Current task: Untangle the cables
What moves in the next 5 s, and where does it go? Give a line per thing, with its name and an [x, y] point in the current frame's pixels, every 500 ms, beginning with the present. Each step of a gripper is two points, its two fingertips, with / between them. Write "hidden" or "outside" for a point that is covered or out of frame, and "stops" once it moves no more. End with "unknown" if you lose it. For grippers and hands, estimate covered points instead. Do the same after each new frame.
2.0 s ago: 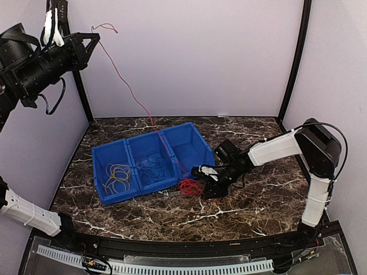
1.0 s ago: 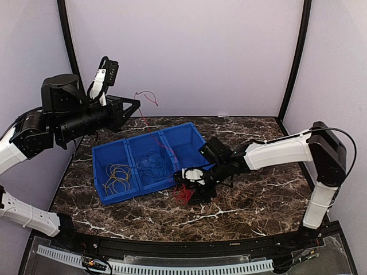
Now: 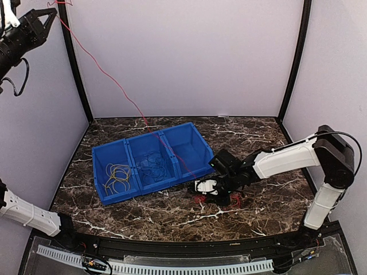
red cable: [135, 107] [145, 103] [153, 103] [184, 124] [199, 154] [200, 165] [198, 165] [198, 162] [198, 161] [203, 177] [199, 178]
red cable: [212, 199] [232, 190] [246, 184] [247, 183] [250, 185] [255, 186] [256, 186] [249, 187] [243, 187] stops
red cable: [225, 200] [243, 194] [256, 189] [254, 187] [256, 187] [258, 187] [259, 187] [252, 187] [247, 187] stops
robot's left gripper: [59, 10]/[59, 10] [69, 9]/[69, 9] [61, 5]/[61, 5] [107, 30]/[108, 30] [174, 129]/[174, 129] [169, 135]/[169, 135] [165, 136]/[166, 136] [160, 134]/[161, 134] [165, 140]/[165, 140] [192, 160]/[195, 162] [194, 157]/[199, 161]
robot's right gripper: [207, 201]/[207, 201] [226, 192]/[227, 192] [245, 183]/[245, 181] [248, 191]/[249, 183] [243, 183]/[244, 171] [233, 198]/[231, 185] [227, 190]/[227, 188] [218, 167]/[218, 166] [231, 169]/[231, 169] [227, 168]/[227, 168] [220, 154]/[220, 154]

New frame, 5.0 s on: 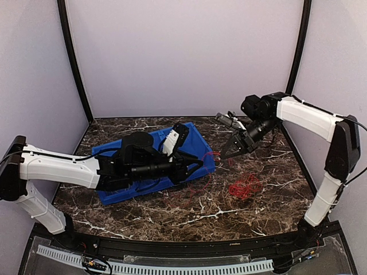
red cable: [199, 179] [197, 153] [196, 129] [193, 130] [190, 153] [192, 157] stops
robot's left gripper: [197, 159]/[202, 163] [150, 149]/[157, 152] [144, 151]/[151, 153] [143, 154]/[150, 157] [142, 155]/[149, 157] [145, 158]/[154, 162] [166, 163]/[176, 168] [185, 170]/[194, 175] [189, 170]/[197, 175] [193, 172]/[201, 177] [199, 171]/[209, 177]
robot's right gripper: [221, 158]/[221, 157] [210, 109]/[210, 109] [207, 58]/[208, 58] [193, 112]/[193, 112] [190, 149]/[193, 146] [210, 149]/[212, 142] [253, 177]/[255, 169] [253, 181]/[255, 174] [252, 176]/[255, 169] [250, 172]/[251, 167] [249, 167]/[249, 166]

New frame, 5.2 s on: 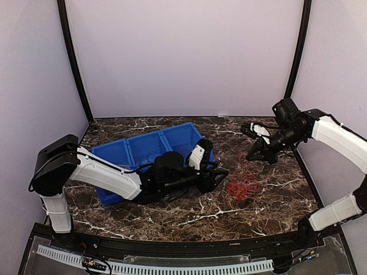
red cable: [241, 182] [236, 185] [225, 190] [215, 187] [208, 179] [185, 154] [142, 113] [158, 129] [169, 163] [179, 197] [171, 207]
red cable: [245, 188] [243, 190] [235, 194] [220, 196] [218, 196] [216, 196] [215, 196] [222, 192] [229, 190] [236, 187] [236, 187]
robot's left gripper: [216, 165]/[226, 173] [237, 170]/[241, 173] [224, 177]/[224, 177] [216, 172]/[216, 172] [215, 168]/[215, 168] [185, 140]/[186, 140] [107, 51]/[108, 51] [152, 79]/[152, 80] [182, 100]/[182, 101] [177, 176]/[177, 176] [160, 191]/[160, 191]
robot's right gripper: [247, 159]/[247, 158] [247, 156]/[247, 155] [240, 185]/[239, 173] [218, 196]/[216, 186] [210, 191]/[210, 191] [205, 189]/[205, 189] [220, 193]/[221, 191] [234, 186]/[235, 185] [247, 165]/[250, 156] [228, 188]/[228, 177] [204, 215]/[200, 204]

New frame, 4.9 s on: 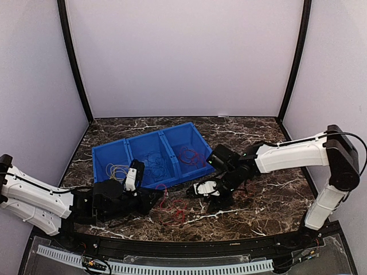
red cable: [172, 207] [169, 207] [168, 207] [167, 206] [166, 206] [163, 199] [158, 181] [158, 166] [160, 159] [170, 157] [186, 134]
robot's left gripper: [162, 192]/[162, 192] [156, 191]/[156, 191] [156, 190]/[156, 190] [155, 190]/[155, 190] [153, 189]/[153, 189] [152, 189]/[152, 189] [116, 180]/[116, 180] [93, 172]/[94, 172] [97, 163]/[97, 163] [143, 137]/[144, 137] [180, 103]/[180, 103]
robot's right gripper: [208, 212]/[206, 202] [186, 211]/[183, 200] [183, 218]/[179, 208] [183, 203]/[181, 197] [180, 212]/[178, 205] [179, 210]/[179, 210] [215, 166]/[215, 166] [243, 146]/[243, 146] [243, 136]/[243, 136] [201, 131]/[201, 131] [206, 140]/[210, 134]

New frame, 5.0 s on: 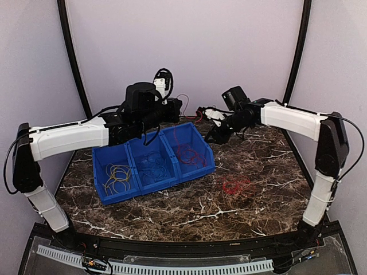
red cable: [186, 133] [188, 145] [188, 153] stops
red cable: [235, 186] [235, 186] [235, 186] [235, 186] [235, 186] [235, 188] [234, 190] [234, 190] [234, 190] [228, 190] [214, 178]
robot's left gripper: [180, 103]/[180, 103] [185, 128]/[185, 128] [175, 136]/[186, 137] [186, 138]/[195, 141] [206, 169]/[213, 175] [207, 184]/[213, 190] [210, 183]/[216, 191] [217, 181]/[222, 188] [221, 181]/[223, 184] [210, 187]/[210, 187] [188, 178]/[188, 178]
robot's right gripper: [206, 140]/[210, 134] [240, 150]/[245, 143] [244, 158]/[250, 150] [238, 174]/[242, 167] [233, 182]/[235, 178] [233, 187]/[233, 186] [234, 190]/[234, 189] [234, 191]/[234, 190] [234, 191]/[234, 190] [235, 192]/[236, 187] [237, 189]/[240, 184]

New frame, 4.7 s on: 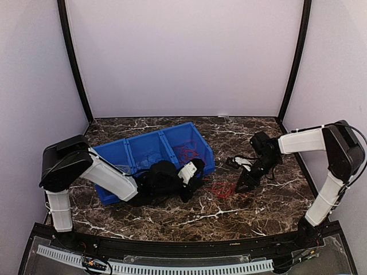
red cable: [224, 190] [209, 171] [193, 153] [189, 153] [191, 155] [197, 147] [198, 139] [188, 145] [186, 151] [188, 154] [189, 155]
robot's left gripper: [203, 183]/[203, 183] [174, 171]/[174, 171] [117, 116]/[118, 116] [90, 82]/[90, 82] [111, 88]/[112, 88] [159, 111]/[159, 111] [169, 121]/[169, 121] [164, 124]/[164, 124] [160, 120]/[161, 120] [173, 104]/[173, 104] [179, 132]/[179, 132]
robot's right gripper: [236, 191]/[238, 185] [237, 186]/[239, 180] [239, 181]/[243, 175] [240, 180]/[244, 174] [245, 177]/[245, 177] [235, 140]/[236, 139] [213, 103]/[213, 102] [198, 125]/[198, 125] [198, 139]/[202, 132] [237, 143]/[246, 130] [238, 156]/[248, 142]

